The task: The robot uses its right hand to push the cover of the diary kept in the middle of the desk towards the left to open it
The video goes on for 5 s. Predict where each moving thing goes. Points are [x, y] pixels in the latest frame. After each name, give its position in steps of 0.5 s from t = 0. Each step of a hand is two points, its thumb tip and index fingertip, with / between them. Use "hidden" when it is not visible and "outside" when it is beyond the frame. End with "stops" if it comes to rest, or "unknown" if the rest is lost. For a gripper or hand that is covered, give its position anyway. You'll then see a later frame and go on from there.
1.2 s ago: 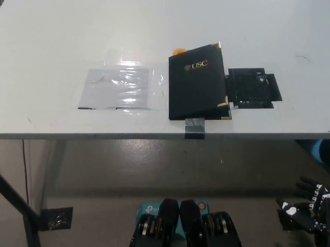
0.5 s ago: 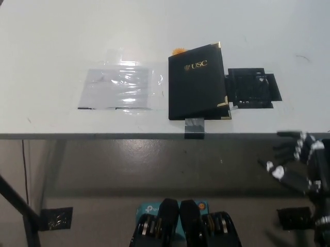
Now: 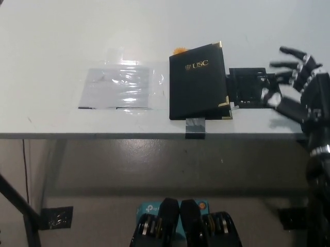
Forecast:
black USC diary: [199, 83] [199, 83] [199, 83] [199, 83] [198, 83] [197, 83] [196, 81] [194, 80] [187, 81] [168, 84] [165, 85]
right robot hand: [257, 87]/[280, 49] [258, 76]/[287, 61] [250, 82]/[276, 77] [236, 89]/[258, 80] [222, 88]/[244, 81] [202, 89]/[225, 82] [178, 92]/[203, 85] [156, 99]/[183, 83] [139, 111]/[166, 75] [147, 121]/[160, 75] [140, 126]/[141, 84]
left robot hand: outside outside outside outside [1, 243]/[6, 234] [1, 239]/[7, 236] [3, 234]/[10, 237] [7, 231]/[14, 235] [8, 226]/[16, 230] [7, 209]/[14, 216] [7, 194]/[17, 204]

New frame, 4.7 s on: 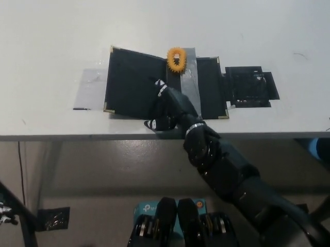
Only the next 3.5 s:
black USC diary: [167, 85] [164, 85] [168, 85] [171, 83] stops
right robot hand: [144, 123]/[150, 78] [136, 127]/[135, 88] [136, 132]/[131, 90] [159, 104]/[171, 54] [193, 101]/[214, 58] [250, 123]/[271, 96] [313, 160]/[328, 138] [315, 197]/[329, 183]
left robot hand: [3, 198]/[12, 209] [9, 191]/[19, 201] [10, 198]/[20, 215] [11, 202]/[21, 214] [14, 208]/[23, 217] [11, 212]/[21, 222] [2, 222]/[12, 231] [4, 230]/[12, 241]

